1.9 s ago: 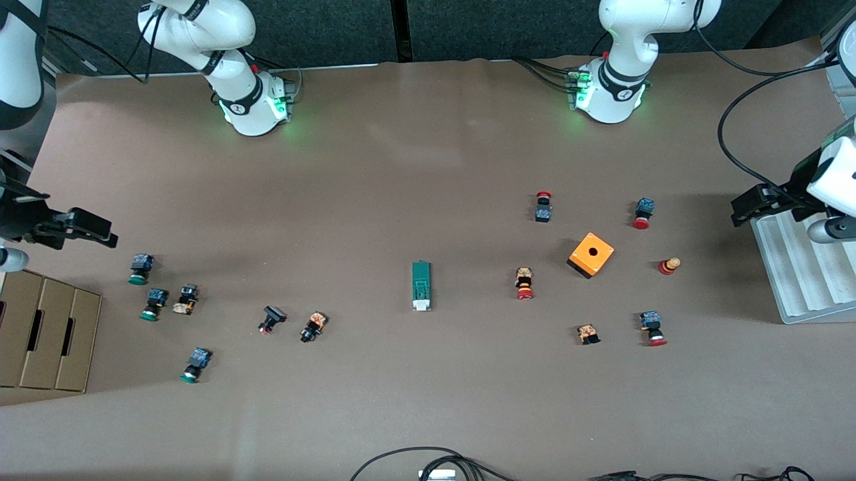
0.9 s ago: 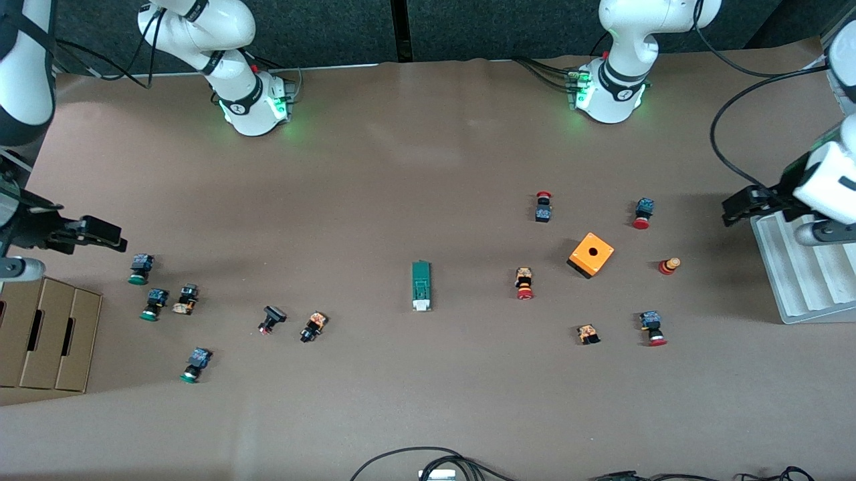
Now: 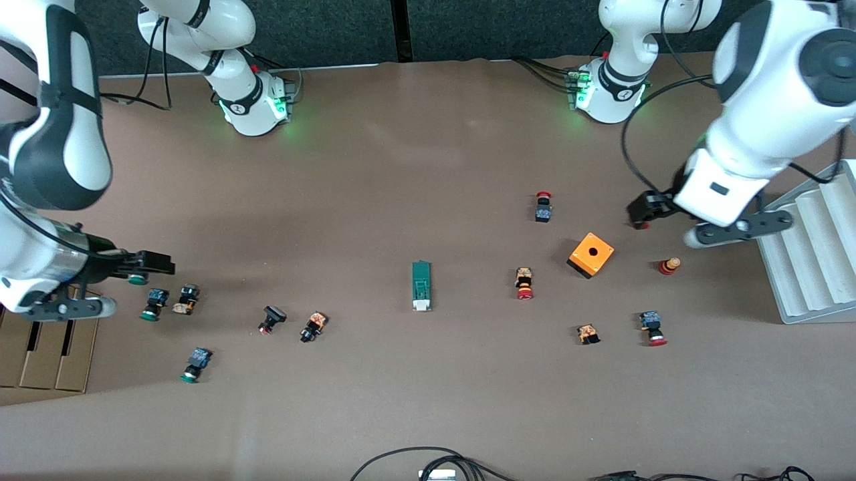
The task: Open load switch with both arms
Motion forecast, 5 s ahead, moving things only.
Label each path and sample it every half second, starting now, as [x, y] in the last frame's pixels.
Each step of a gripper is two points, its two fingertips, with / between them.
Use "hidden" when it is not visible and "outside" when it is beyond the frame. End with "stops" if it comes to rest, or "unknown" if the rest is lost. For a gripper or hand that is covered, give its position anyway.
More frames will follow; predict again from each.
robot's left gripper: [639, 225]/[690, 215] [575, 228]/[623, 215] [509, 249]/[554, 235] [444, 254]/[484, 240] [414, 257]/[449, 244] [407, 266]/[441, 259] [407, 262]/[440, 257] [407, 265]/[439, 260] [411, 273]/[436, 270] stops
robot's right gripper: [127, 273]/[170, 270] [148, 282]/[190, 277] [169, 290]/[210, 283] [171, 292]/[212, 284] [182, 299]/[221, 286] [192, 300]/[231, 285] [250, 307]/[287, 286] [301, 323]/[332, 294] [347, 329]/[367, 292] [372, 336]/[384, 298] [388, 331]/[397, 295]

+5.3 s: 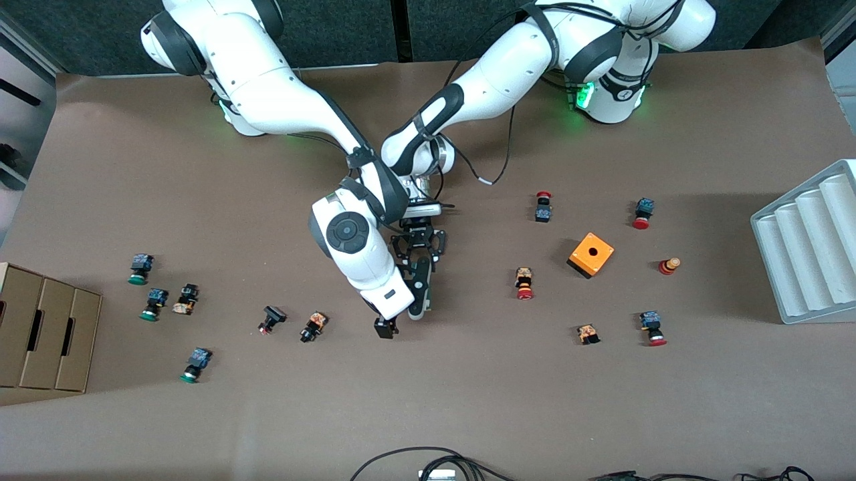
robot's right gripper: [395, 330]/[402, 295] [410, 328]/[414, 293] [419, 325]/[422, 295] [420, 325]/[422, 298] [420, 323]/[422, 299] [421, 320]/[422, 300] [422, 315]/[423, 302] [422, 314]/[423, 302] [422, 314]/[423, 302] [422, 311]/[423, 302] [422, 306]/[422, 297]

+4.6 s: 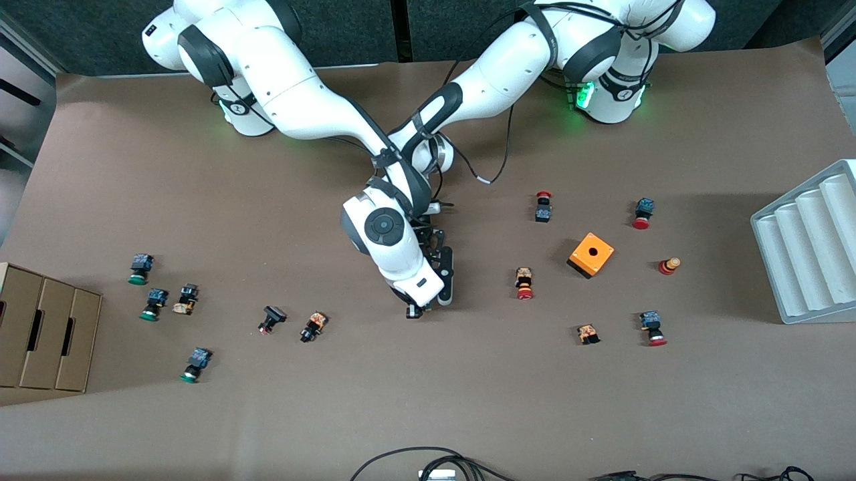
robot's right gripper: [422, 309]/[422, 300] [422, 305]/[422, 296] [421, 301]/[422, 292] [421, 297]/[421, 288] [420, 294]/[421, 285] [422, 290]/[422, 280] [422, 288]/[423, 278] [423, 283]/[424, 274] [417, 280]/[419, 270] stops

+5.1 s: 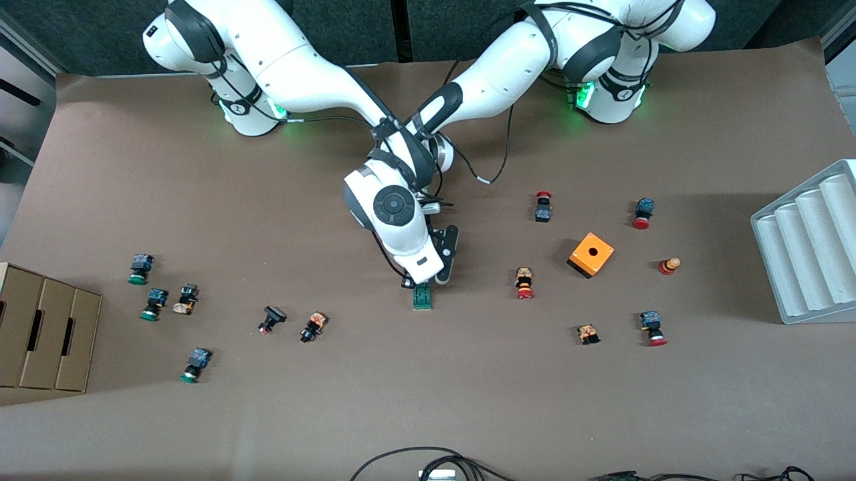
robot's left gripper: [413, 274]/[430, 272] [413, 274]/[430, 272] [413, 274]/[430, 272] [413, 274]/[430, 272] [413, 274]/[430, 272] [413, 274]/[430, 272] [413, 274]/[430, 272] [405, 271]/[436, 268] [405, 269]/[438, 265] [408, 261]/[438, 256] [416, 247]/[441, 246]
robot's right gripper: [418, 276]/[420, 267] [418, 273]/[421, 264] [420, 271]/[422, 262] [419, 271]/[422, 262] [420, 271]/[423, 261] [421, 272]/[424, 262] [421, 272]/[425, 261] [405, 269]/[416, 236] [362, 273]/[381, 235] [288, 270]/[317, 231] [187, 287]/[229, 253]

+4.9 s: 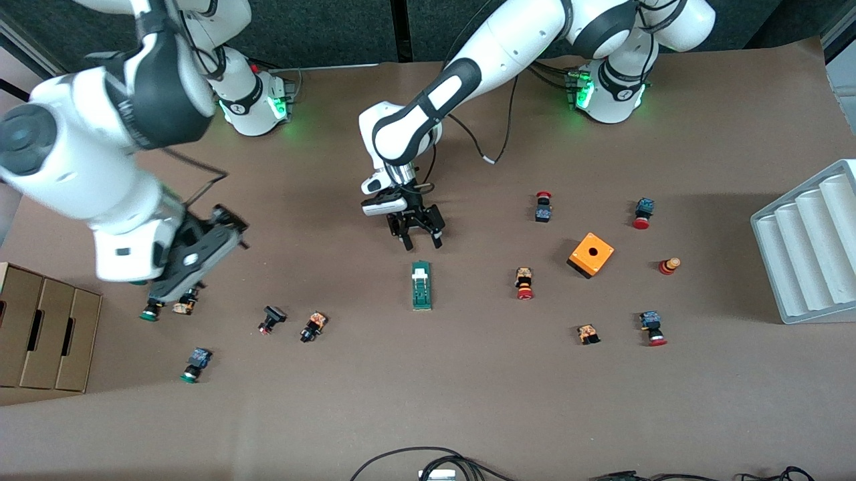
robot's left gripper: [412, 250]/[439, 248] [436, 233]/[452, 239] [456, 215]/[472, 234] [500, 221]/[537, 241] [584, 233]/[639, 246] [663, 246]/[722, 256] [723, 224]/[779, 225] [725, 224]/[782, 224] [718, 238]/[772, 228] [724, 241]/[778, 230] [713, 249]/[766, 240]
robot's right gripper: [202, 284]/[242, 248] [143, 290]/[189, 267] [108, 292]/[152, 273] [68, 295]/[115, 278] [80, 285]/[132, 265] [94, 269]/[144, 259] [77, 259]/[129, 252] [78, 247]/[128, 245] [76, 243]/[126, 242] [55, 245]/[104, 246] [74, 254]/[123, 253]

